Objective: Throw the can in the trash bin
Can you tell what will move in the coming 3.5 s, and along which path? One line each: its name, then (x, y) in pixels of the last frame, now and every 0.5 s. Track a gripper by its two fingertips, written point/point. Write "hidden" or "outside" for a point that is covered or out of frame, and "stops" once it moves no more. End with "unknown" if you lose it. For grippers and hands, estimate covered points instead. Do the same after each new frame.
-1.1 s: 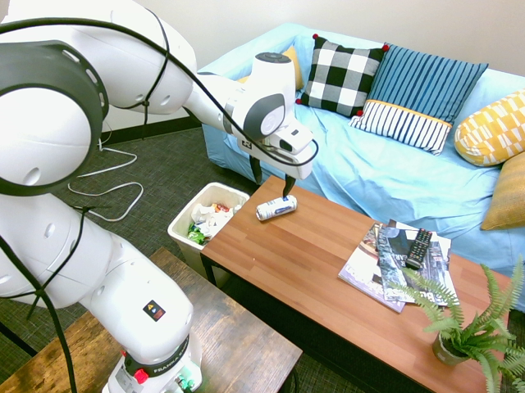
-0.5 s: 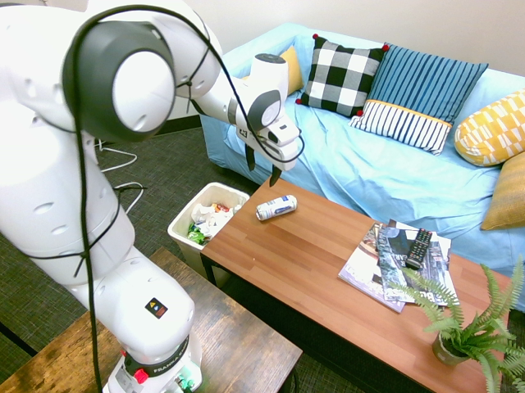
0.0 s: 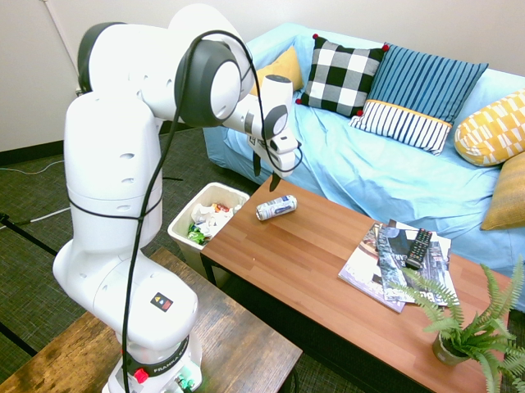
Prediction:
white and blue drink can: (276, 208) (276, 208) (276, 208) (276, 208) (268, 197) (232, 177) (205, 177) (203, 182)
gripper: (273, 191)/(261, 177) (280, 206)/(269, 193) (283, 214)/(273, 200) (284, 215)/(274, 202) (283, 209)/(277, 202) (237, 173)/(232, 170) (210, 180)/(205, 178) (213, 183)/(207, 180)

